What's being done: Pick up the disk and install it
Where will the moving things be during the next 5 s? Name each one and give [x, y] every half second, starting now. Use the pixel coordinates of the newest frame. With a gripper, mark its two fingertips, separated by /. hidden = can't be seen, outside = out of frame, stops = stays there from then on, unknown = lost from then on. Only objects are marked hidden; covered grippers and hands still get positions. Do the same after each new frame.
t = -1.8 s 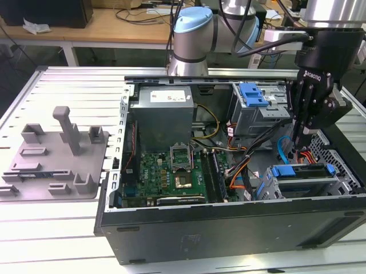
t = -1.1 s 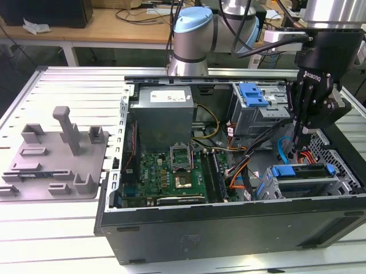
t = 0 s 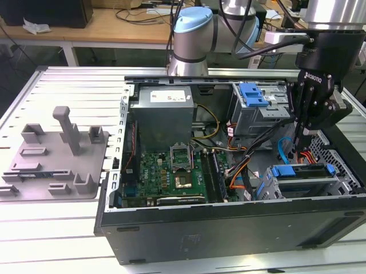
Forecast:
blue SATA cable: [284, 150] [285, 151] [287, 151] [288, 151] [289, 151] [290, 151] [291, 151] [291, 151] stops
gripper: [300, 144]/[302, 146] [301, 146]/[303, 148] [302, 148]/[304, 150] [304, 150]/[306, 152] [307, 152]/[309, 154] [309, 152]/[311, 155] [308, 152]/[310, 154] [309, 154]/[311, 157] [310, 156]/[311, 158] stops

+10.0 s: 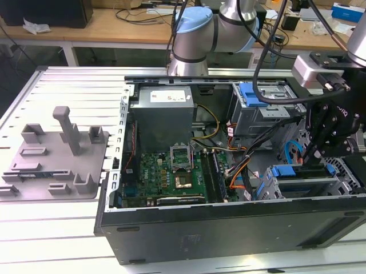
gripper: [309, 159]/[311, 162] [310, 159]/[311, 162] [309, 159]/[311, 162] [309, 160]/[311, 163] [309, 160]/[311, 163] [309, 162]/[311, 164] [308, 163]/[310, 166] [308, 164]/[309, 166] [308, 164]/[309, 167] [308, 157]/[313, 166] [309, 151]/[314, 160]

